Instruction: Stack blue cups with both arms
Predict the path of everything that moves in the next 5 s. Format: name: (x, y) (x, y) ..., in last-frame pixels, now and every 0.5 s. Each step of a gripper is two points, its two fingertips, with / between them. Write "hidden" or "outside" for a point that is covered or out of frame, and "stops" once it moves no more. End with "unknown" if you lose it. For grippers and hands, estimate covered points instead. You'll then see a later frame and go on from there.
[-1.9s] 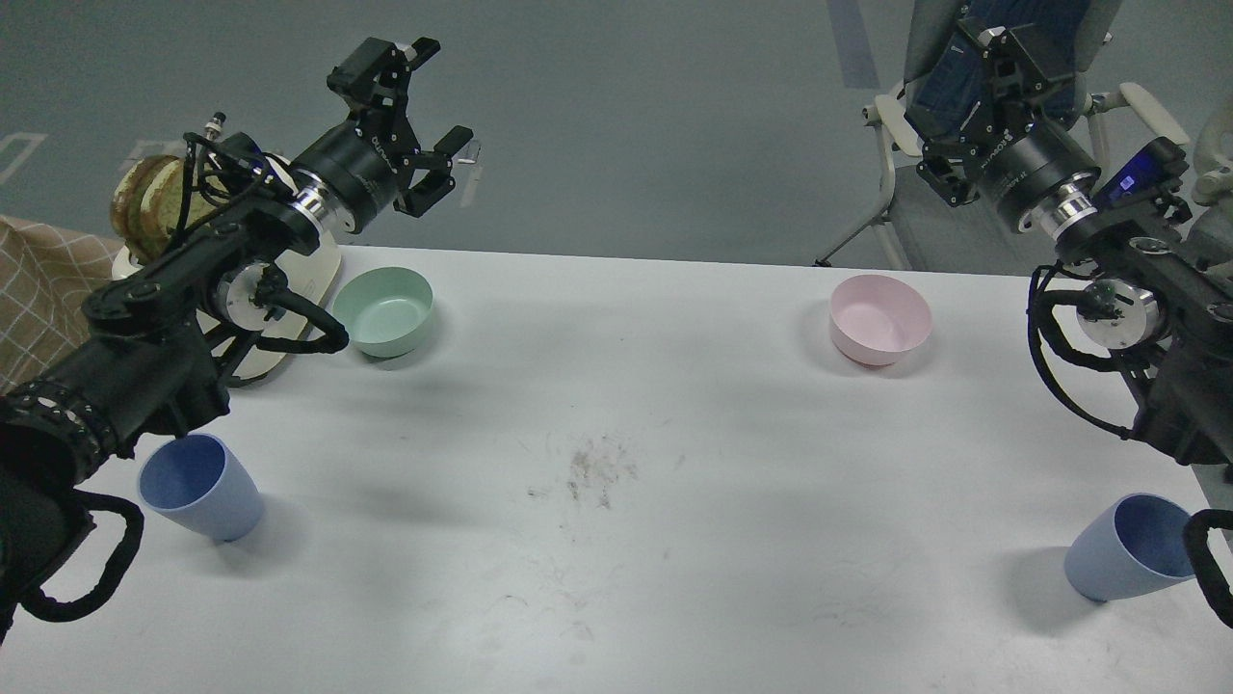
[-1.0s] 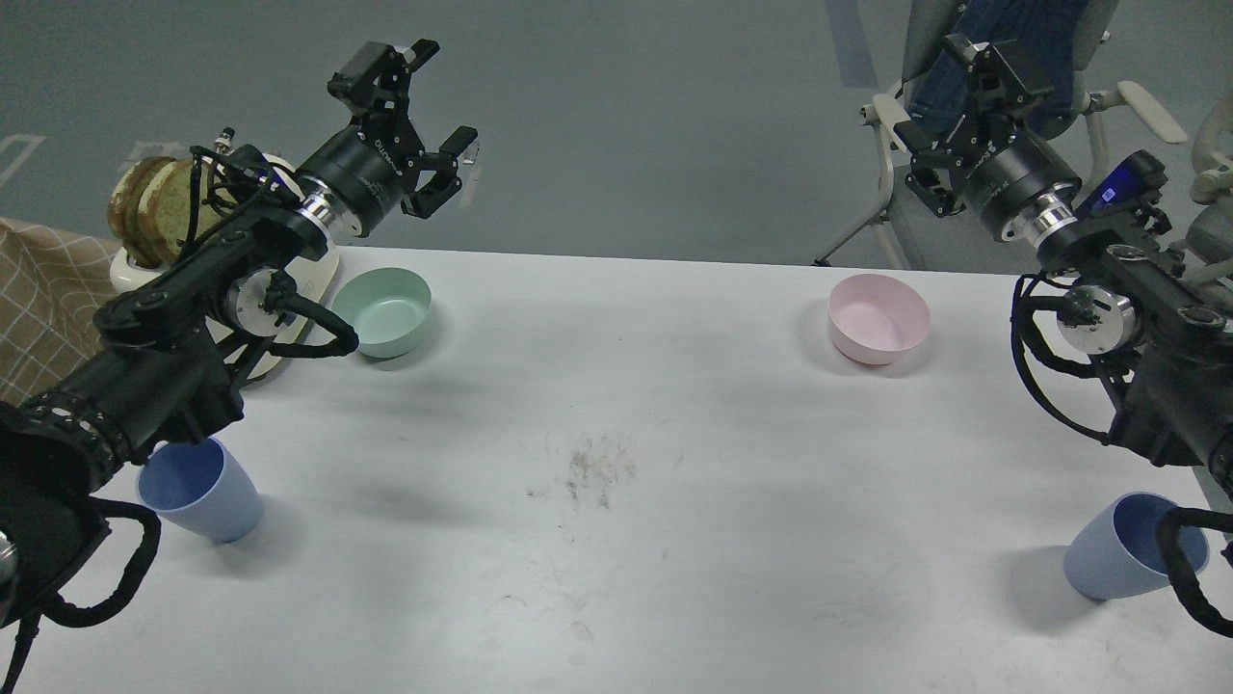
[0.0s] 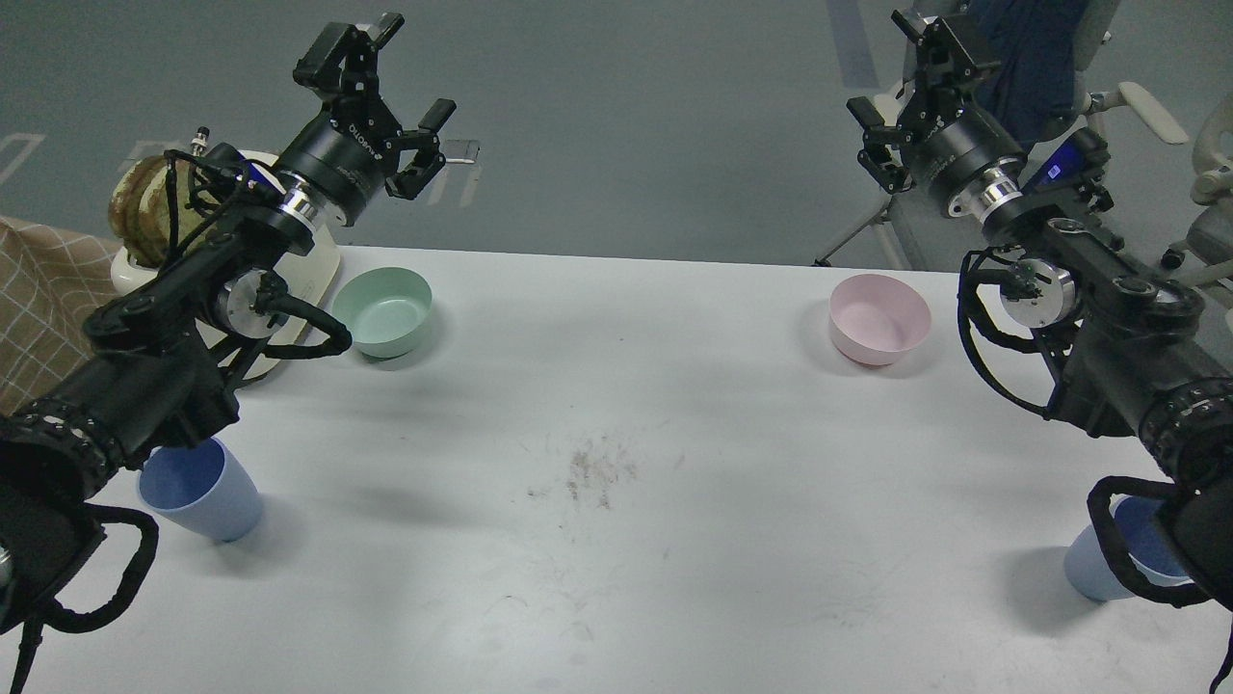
blue cup: (200, 488) (200, 488) (200, 488) (200, 488) (200, 488) (200, 488) (202, 489) (251, 384) (405, 375) (586, 400) (682, 426)
robot's left gripper: (383, 17)/(437, 95) (389, 13)/(443, 92) outside/(406, 50) (216, 171)/(153, 165) (150, 419)/(79, 389) (176, 459)/(124, 440) (160, 455)/(160, 455) (190, 374)/(190, 374) (469, 272)/(469, 272) (665, 348)/(665, 348) (670, 377)/(670, 377)
robot's right gripper: (900, 23)/(855, 104) (901, 15)/(855, 97) (899, 2)/(853, 86) (904, 3)/(858, 86) (899, 12)/(854, 95) (901, 11)/(855, 94) (900, 13)/(854, 96) outside/(862, 50) outside outside outside

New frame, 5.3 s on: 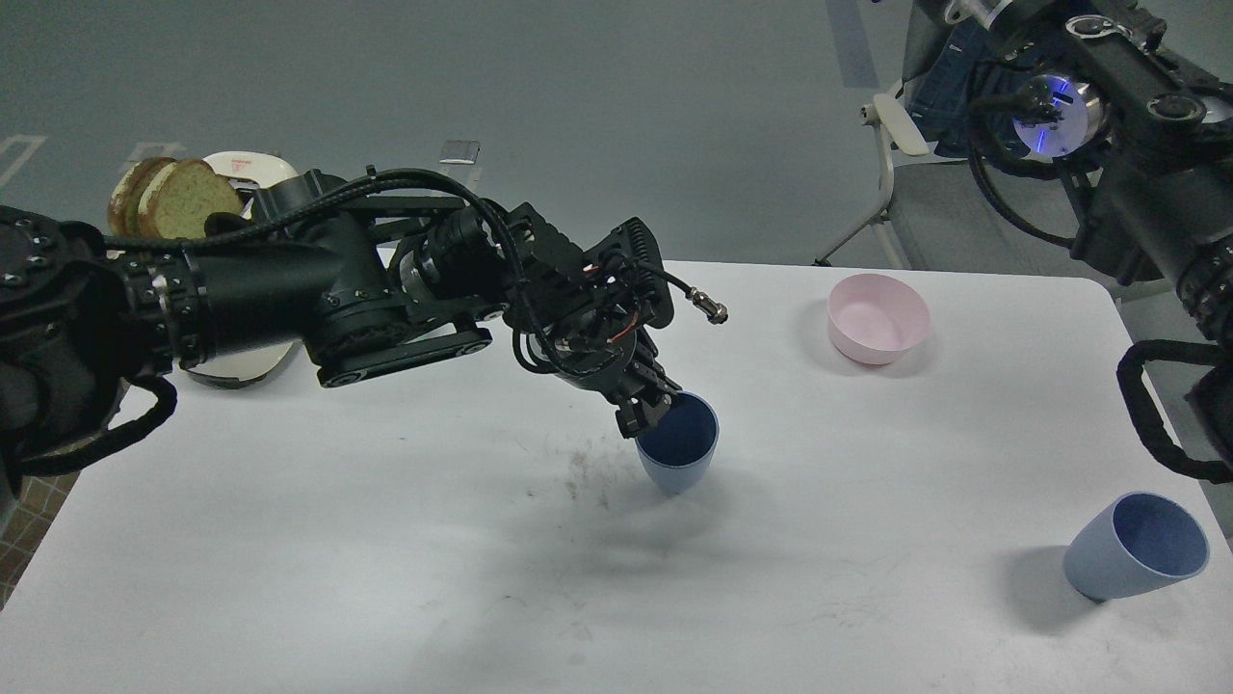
blue cup: (1135, 547) (1135, 547) (1135, 547) (1135, 547) (1135, 547) (1135, 547) (1135, 547) (1120, 533) (994, 414) (868, 294) (734, 320)
robot's left gripper: (670, 391)/(670, 391) (687, 435)/(670, 374) (762, 255)/(714, 212) outside/(556, 15) outside/(557, 32) outside/(562, 60) outside/(560, 63) stops
robot's right gripper: outside outside outside (1117, 17)/(1130, 85) outside outside (1176, 532)/outside (1165, 542)/(1166, 542) (1146, 470)/(1146, 470) (940, 243)/(940, 243) (721, 293)/(721, 293)

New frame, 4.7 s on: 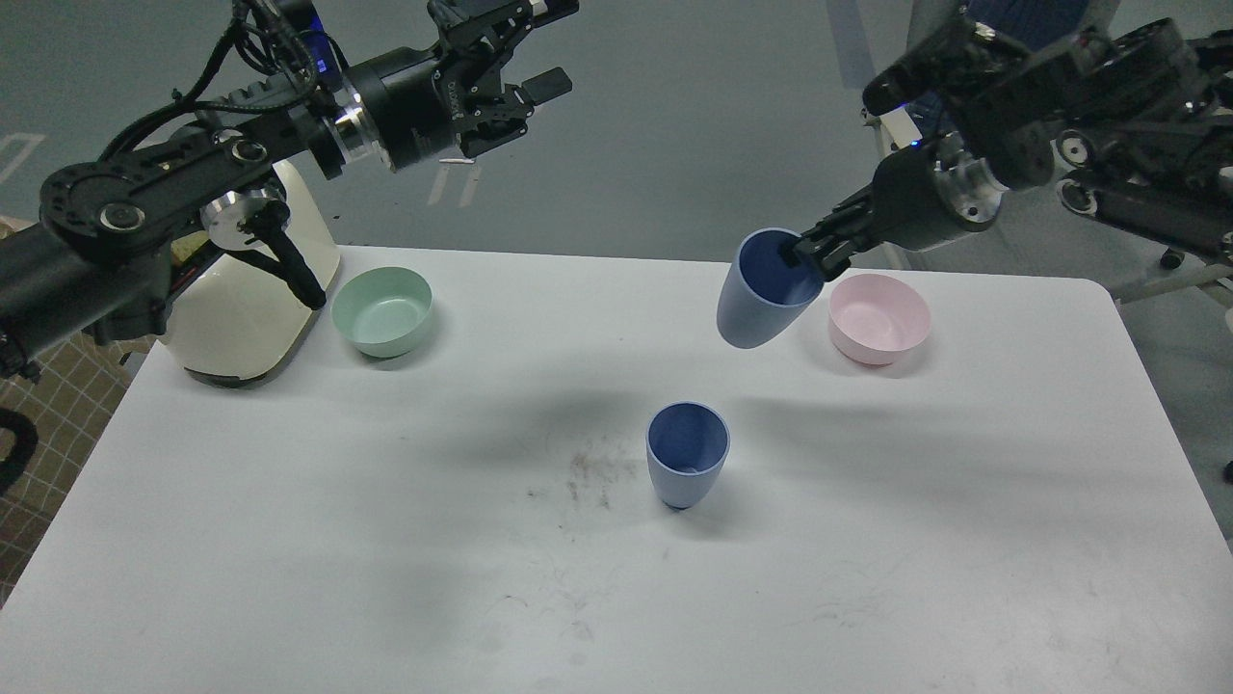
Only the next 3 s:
blue cup: (769, 289) (701, 349) (707, 393) (704, 419) (700, 424) (693, 429) (692, 430)
robot's right gripper: (795, 266)/(795, 266) (710, 314)/(710, 314) (733, 361)/(733, 361) (730, 380)/(730, 380) (721, 392)/(724, 385) (706, 409)/(730, 363) (656, 199)/(720, 171)

